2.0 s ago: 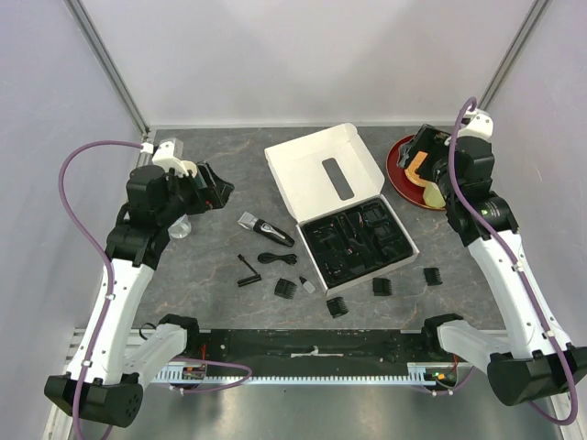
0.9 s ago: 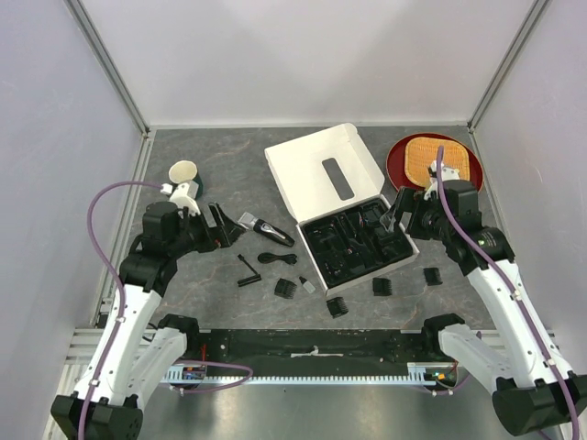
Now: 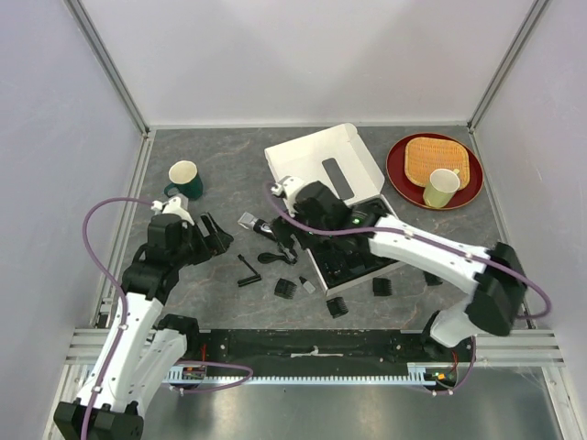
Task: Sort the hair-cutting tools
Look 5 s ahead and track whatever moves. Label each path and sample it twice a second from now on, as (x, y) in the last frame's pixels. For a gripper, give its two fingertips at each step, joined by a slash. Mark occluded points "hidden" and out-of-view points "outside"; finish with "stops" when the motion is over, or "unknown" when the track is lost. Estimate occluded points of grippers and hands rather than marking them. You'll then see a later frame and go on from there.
black and silver hair clipper: (266, 229) (266, 229) (266, 229) (266, 230) (266, 231) (258, 207) (290, 209) (334, 221) (366, 231) (370, 238) (371, 238)
robot's left gripper: (208, 247)/(231, 237) (191, 248)/(214, 235) (191, 249)/(214, 236) (191, 249)/(214, 236) (191, 250)/(214, 237) (189, 250)/(212, 236) (191, 250)/(213, 237) stops
robot's right gripper: (280, 247)/(302, 227) (256, 241)/(273, 218) (263, 238)/(281, 221) (265, 243)/(278, 230) (267, 237)/(276, 229) (258, 217)/(268, 210) (301, 203)/(314, 196) (359, 219)/(373, 216) (366, 225)/(380, 222) (371, 237)/(384, 235) (370, 238)/(385, 236)

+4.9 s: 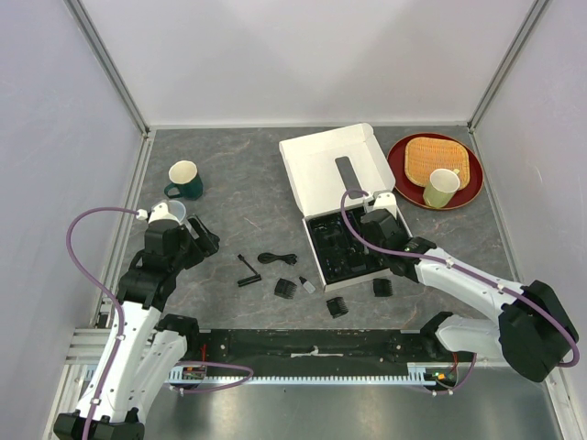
coiled black cable: (277, 258) (277, 258) (277, 258) (277, 258) (277, 258) (277, 258) (277, 258) (277, 258) (277, 258) (277, 256) (274, 229)
robot's left gripper: (194, 251)/(216, 238) (194, 251)/(216, 238) (194, 251)/(216, 238) (195, 251)/(217, 238) (195, 251)/(217, 238) (201, 250)/(222, 238) (221, 249)/(241, 241) (211, 249)/(231, 240) (200, 249)/(222, 239) stops
robot's right gripper: (370, 238)/(385, 236) (368, 237)/(384, 235) (366, 227)/(377, 226) (374, 243)/(382, 244) (375, 242)/(383, 243) (364, 232)/(382, 233) (325, 256)/(344, 249) (284, 251)/(297, 232) (289, 267)/(294, 248) (292, 263)/(292, 260) (287, 243)/(287, 242)

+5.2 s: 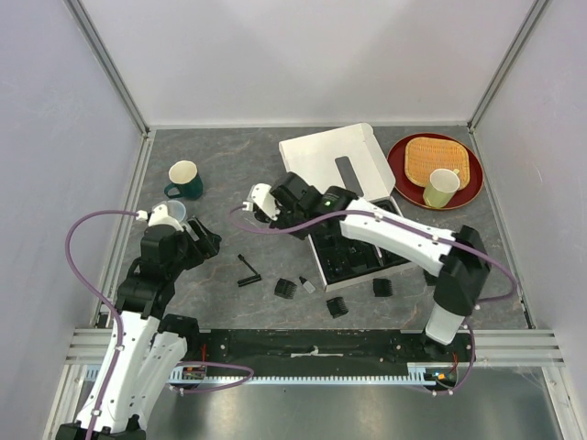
black and silver hair clipper: (371, 238) (371, 238) (371, 238) (371, 238) (371, 238) (371, 238) (371, 238) (369, 238) (361, 237) (348, 232) (344, 231)
white box with black tray: (349, 207) (349, 207) (349, 207) (349, 207) (349, 207) (349, 207) (349, 207) (349, 207) (342, 205) (329, 201) (324, 201)
coiled black cable: (273, 219) hidden hidden hidden hidden hidden (336, 235) (335, 234) (327, 232) (314, 229) (310, 228)
robot's left gripper: (196, 248)/(218, 237) (197, 248)/(219, 237) (198, 248)/(219, 238) (198, 249)/(220, 238) (198, 249)/(220, 238) (209, 247)/(230, 238) (231, 247)/(249, 242) (231, 248)/(250, 243) (230, 248)/(248, 242) (237, 249)/(253, 243) (257, 256)/(270, 251)
robot's right gripper: (292, 227)/(293, 226) (336, 225)/(337, 224) (346, 235)/(346, 235) (345, 240)/(348, 236) (342, 242)/(350, 229) (344, 213)/(364, 202) (406, 223)/(437, 234) (392, 230)/(417, 244) (379, 228)/(403, 242) (365, 216)/(385, 226) (368, 203)/(390, 210)

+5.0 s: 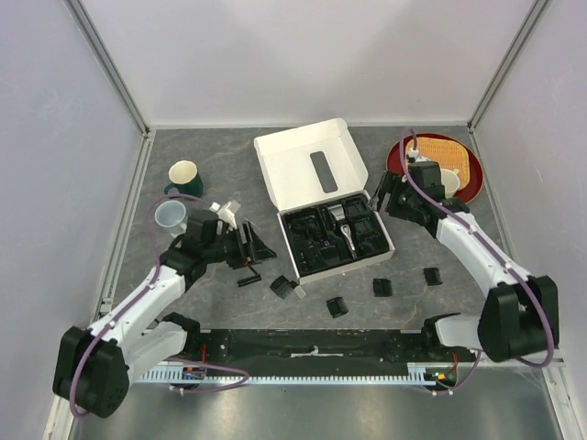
robot's left gripper: (263, 259)/(275, 255) (284, 260)/(285, 260) (290, 256)/(291, 256) (277, 247)/(284, 246) (240, 241)/(250, 237) (228, 244)/(238, 241) (223, 248)/(234, 245) stops
robot's right gripper: (369, 204)/(392, 210) (335, 260)/(344, 258) (303, 295)/(316, 287) (292, 298)/(307, 287) (291, 295)/(303, 287) (298, 292)/(301, 290) (293, 275)/(296, 273) (302, 246)/(305, 245) (304, 257)/(307, 256) (300, 261)/(313, 255) (303, 257)/(312, 254)

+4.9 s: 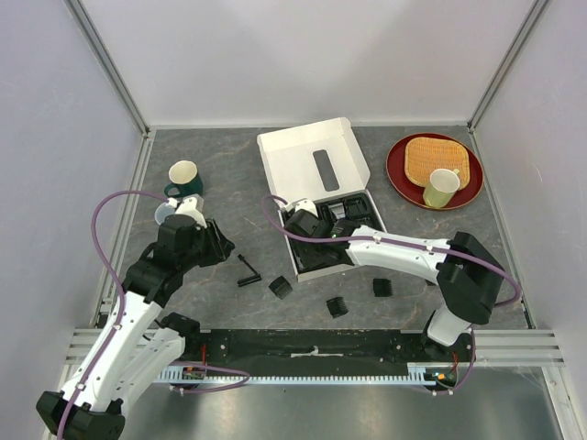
robot's left gripper: (224, 247)/(233, 245) (223, 247)/(233, 245) (224, 247)/(233, 245) (225, 247)/(234, 245) (222, 248)/(237, 245) (214, 249)/(231, 245) (206, 249)/(223, 242) (202, 238)/(217, 229) (197, 232)/(211, 222) stops
robot's right gripper: (302, 259)/(313, 255) (306, 255)/(310, 254) (303, 255)/(307, 253) (300, 254)/(307, 251) (297, 246)/(319, 234) (263, 292)/(271, 264) (257, 289)/(254, 262) (253, 294)/(247, 269) (250, 292)/(245, 272) (247, 291)/(245, 275) (248, 286)/(247, 278)

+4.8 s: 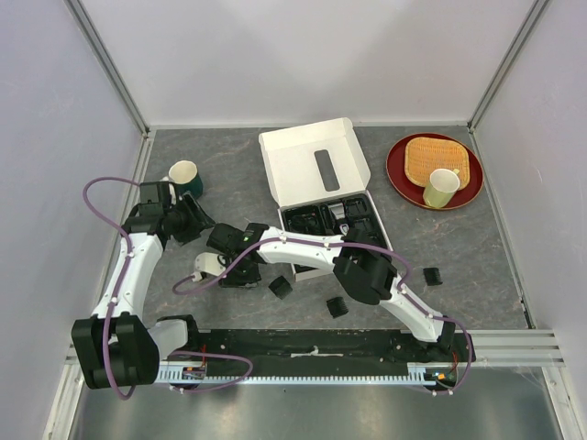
robot's right gripper: (248, 287)/(247, 277) (247, 282)/(247, 282) (250, 280)/(250, 280) (255, 247)/(255, 247) (308, 201)/(308, 201) (327, 200)/(327, 200) (327, 208)/(327, 208) (327, 211)/(328, 210) (324, 213)/(330, 212) (324, 213)/(333, 211) (323, 215)/(327, 214)

